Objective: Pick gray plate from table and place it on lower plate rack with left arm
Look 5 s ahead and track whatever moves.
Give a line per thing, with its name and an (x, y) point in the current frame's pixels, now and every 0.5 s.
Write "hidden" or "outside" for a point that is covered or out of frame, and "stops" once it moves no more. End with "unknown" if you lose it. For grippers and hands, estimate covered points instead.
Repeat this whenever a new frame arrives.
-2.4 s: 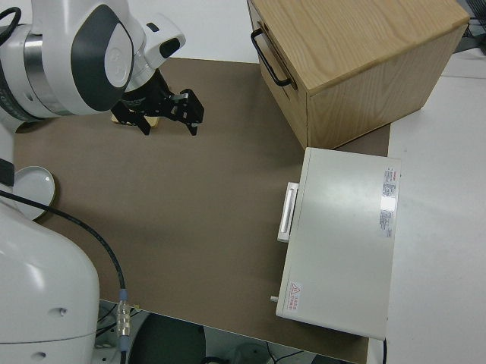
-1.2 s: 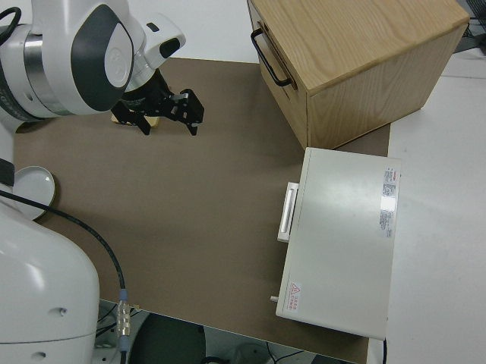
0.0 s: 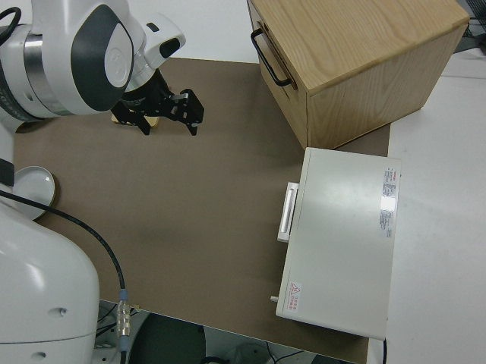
gray plate: (30, 194) (30, 193) (31, 192) (25, 185) (14, 175) (4, 166) hidden hidden hidden hidden hidden

